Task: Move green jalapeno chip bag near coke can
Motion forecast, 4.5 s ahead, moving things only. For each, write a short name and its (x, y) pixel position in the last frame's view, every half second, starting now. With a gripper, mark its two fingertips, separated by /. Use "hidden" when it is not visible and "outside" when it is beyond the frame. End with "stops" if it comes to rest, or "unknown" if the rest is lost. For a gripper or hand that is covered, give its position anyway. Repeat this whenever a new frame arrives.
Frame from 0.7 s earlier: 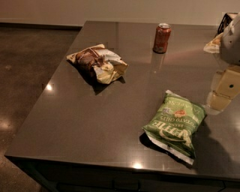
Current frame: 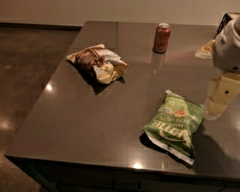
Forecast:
green jalapeno chip bag: (175, 125) (175, 125) (175, 124) (174, 123) (173, 122) (170, 109) (165, 92) (164, 76) (170, 65) (175, 58)
robot gripper: (196, 56)/(209, 118) (179, 72)/(205, 131) (171, 84)/(199, 134) (169, 94)/(193, 133) (167, 104)/(186, 132) (168, 99)/(180, 116) (164, 83)/(170, 90) (163, 69)/(167, 76) (169, 59)/(172, 65) (173, 53)/(176, 59)

